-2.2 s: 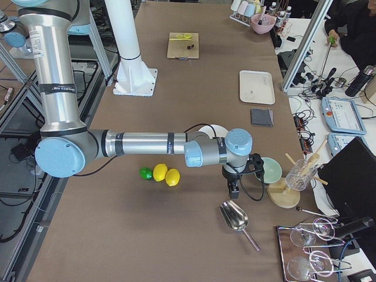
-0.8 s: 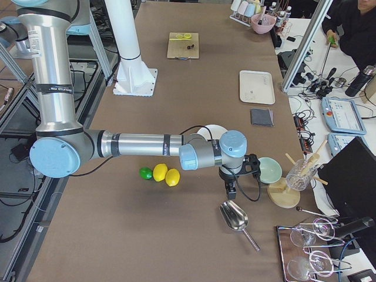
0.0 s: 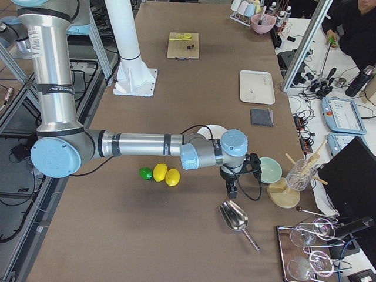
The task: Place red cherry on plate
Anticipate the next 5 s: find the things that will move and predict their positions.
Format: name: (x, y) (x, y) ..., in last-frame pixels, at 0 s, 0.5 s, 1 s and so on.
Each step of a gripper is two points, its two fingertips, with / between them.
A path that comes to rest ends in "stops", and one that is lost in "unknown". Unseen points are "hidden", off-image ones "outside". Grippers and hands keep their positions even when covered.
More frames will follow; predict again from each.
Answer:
round white plate: (214, 140) (214, 140) (214, 140) (214, 140) (214, 140) (214, 140) (214, 140) (212, 138) (211, 136) (211, 116) (211, 96)
robot's right gripper: (226, 174)/(230, 194) (226, 174)/(230, 194) (226, 173)/(230, 193) (226, 168)/(230, 187) (223, 151)/(225, 168) (216, 144)/(217, 159) (211, 145)/(212, 159) (211, 148)/(211, 154) (212, 148)/(212, 149) (216, 130)/(216, 130) (217, 103)/(217, 104)

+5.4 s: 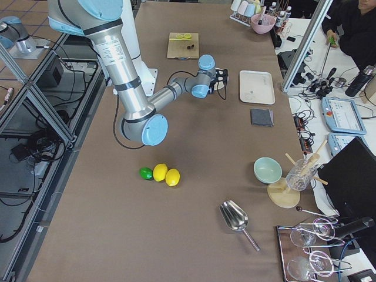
robot's left gripper: outside outside outside outside/(223, 3) (213, 17)/(215, 21) (199, 28)/(202, 35) (195, 39)/(198, 46) (194, 39)/(197, 45) (192, 39)/(194, 45) (189, 41)/(190, 47) (187, 43)/(188, 48)
robot's right gripper: (213, 90)/(213, 90) (211, 88)/(211, 88) (211, 85)/(211, 92) (219, 84)/(218, 97) (223, 97)/(223, 111) (222, 106)/(223, 120) (224, 106)/(225, 121) stops

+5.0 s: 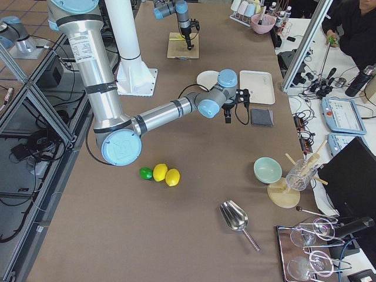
dark red cherry pair: (190, 46) (190, 46) (190, 46) (190, 46) (191, 46) (193, 46) (198, 43) (204, 49) (208, 59) (210, 70) (210, 75)
robot's left gripper: (188, 43)/(189, 48) (187, 42)/(188, 46) (187, 42)/(187, 47) (186, 43)/(187, 48) (187, 45)/(187, 47) (188, 45)/(188, 46) (194, 40)/(194, 41) (200, 47)/(201, 47) (203, 58)/(203, 59) (205, 70)/(206, 70) (206, 75)/(206, 75)

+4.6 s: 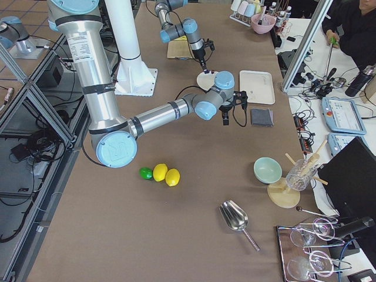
dark red cherry pair: (210, 72) (210, 75) (210, 79) stops
robot's left gripper: (205, 71)/(206, 71) (206, 75)/(206, 76) (206, 71)/(207, 75) (216, 53)/(217, 59) (229, 31)/(231, 37) (234, 16)/(236, 22) outside outside outside stops
robot's right gripper: (225, 109)/(226, 123) (225, 109)/(226, 123) (224, 109)/(225, 123) (225, 112)/(226, 126) (229, 132)/(231, 147) (235, 168)/(241, 187) (231, 180)/(235, 200) (231, 179)/(235, 200) (232, 176)/(236, 196) (230, 168)/(233, 189) (225, 172)/(228, 193)

